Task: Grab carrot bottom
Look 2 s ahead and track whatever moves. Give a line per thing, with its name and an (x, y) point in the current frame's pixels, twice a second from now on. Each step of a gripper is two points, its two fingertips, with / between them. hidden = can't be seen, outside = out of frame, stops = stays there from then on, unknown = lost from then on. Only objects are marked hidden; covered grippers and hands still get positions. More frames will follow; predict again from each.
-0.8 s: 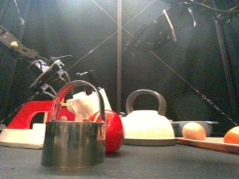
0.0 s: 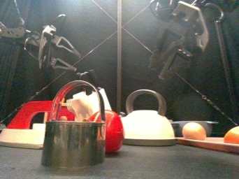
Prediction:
robot's left gripper: (77, 62)/(79, 48) (74, 43)/(64, 25) (71, 47)/(61, 28) stops
robot's right gripper: (167, 68)/(173, 79) (218, 96)/(224, 107) (236, 125)/outside (236, 130)/outside (236, 137)/outside

